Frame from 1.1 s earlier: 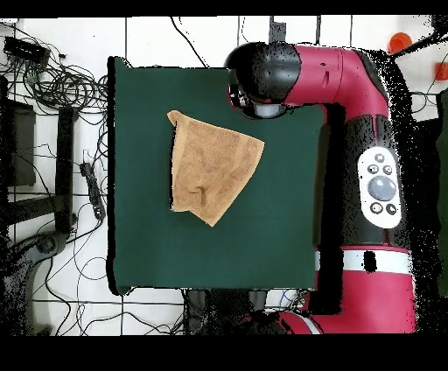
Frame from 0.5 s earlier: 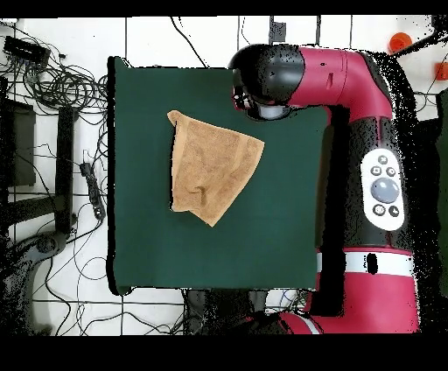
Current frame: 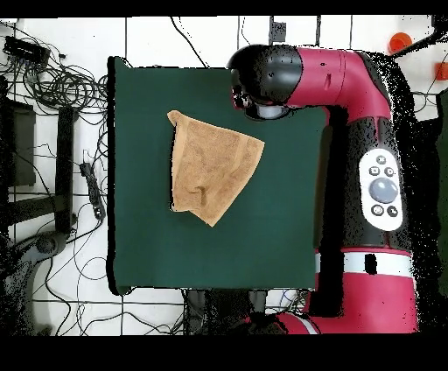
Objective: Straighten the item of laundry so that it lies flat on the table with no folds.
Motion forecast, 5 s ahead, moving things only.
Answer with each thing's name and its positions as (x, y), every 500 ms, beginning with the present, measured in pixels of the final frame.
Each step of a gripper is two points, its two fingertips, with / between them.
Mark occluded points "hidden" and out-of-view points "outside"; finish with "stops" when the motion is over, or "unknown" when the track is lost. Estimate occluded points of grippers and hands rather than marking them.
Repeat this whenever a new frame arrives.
gripper: (252, 100)/(269, 98) (252, 98)/(269, 96) (257, 100)/(274, 98) (254, 102)/(271, 100) (249, 102)/(266, 100) (246, 101)/(263, 99) (249, 100)/(266, 98) (247, 99)/(264, 98) (243, 101)/(260, 100) (238, 106)/(255, 105) (239, 108)/(256, 106)

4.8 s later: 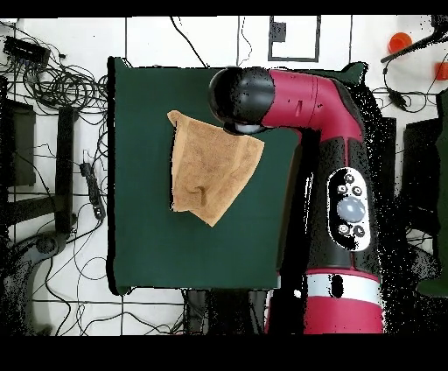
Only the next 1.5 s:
gripper: (238, 107)/(255, 106) (241, 109)/(258, 108) (239, 112)/(255, 111) (235, 116)/(252, 116)

